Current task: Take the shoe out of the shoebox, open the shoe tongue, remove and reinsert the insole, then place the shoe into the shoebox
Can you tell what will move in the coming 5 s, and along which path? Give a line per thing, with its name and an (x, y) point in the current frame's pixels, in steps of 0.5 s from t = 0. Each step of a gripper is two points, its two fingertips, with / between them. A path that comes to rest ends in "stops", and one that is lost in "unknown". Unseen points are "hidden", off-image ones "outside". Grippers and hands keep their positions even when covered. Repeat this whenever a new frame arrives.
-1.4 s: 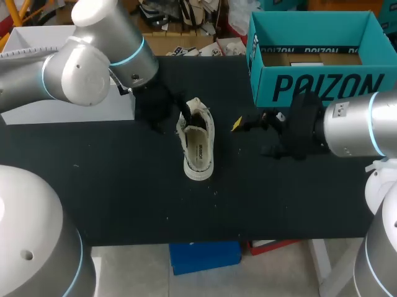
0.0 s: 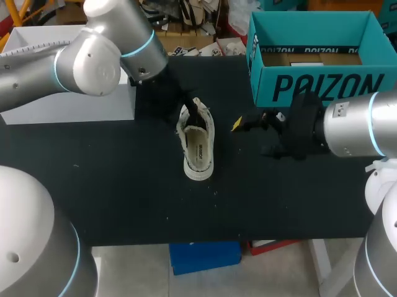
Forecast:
black and white canvas sneaker: (197, 139) (197, 139) (197, 139) (199, 136) (201, 132) (198, 108) (189, 81) (159, 65) (130, 49) (108, 40) (93, 38)
robot's left gripper: (196, 122)/(179, 126) (183, 124)/(179, 125) (186, 135)/(178, 136) (190, 140)/(183, 141) (190, 135)/(190, 135) (189, 109)/(188, 110) (182, 80)/(181, 81) (170, 63)/(169, 64) (138, 51)/(138, 51) (95, 43)/(95, 44) (87, 41)/(87, 42)

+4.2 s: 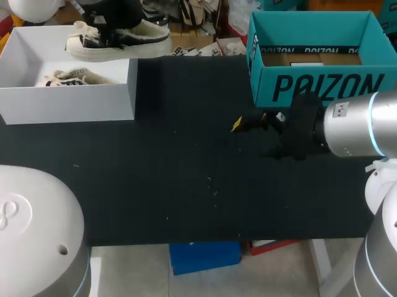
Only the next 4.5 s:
black and white canvas sneaker: (118, 42) (102, 39) (86, 36) (68, 30) (69, 37) (69, 48) (72, 53) (74, 59) (76, 64) (76, 67)
robot's left gripper: (122, 47)/(122, 48) (87, 41)/(87, 42) (88, 42)/(88, 43) (72, 35)/(72, 35) (72, 40)/(72, 41) (72, 53)/(72, 53) (75, 56)/(75, 57) (78, 63)/(77, 64) (79, 65)/(79, 68) (78, 51)/(76, 58)

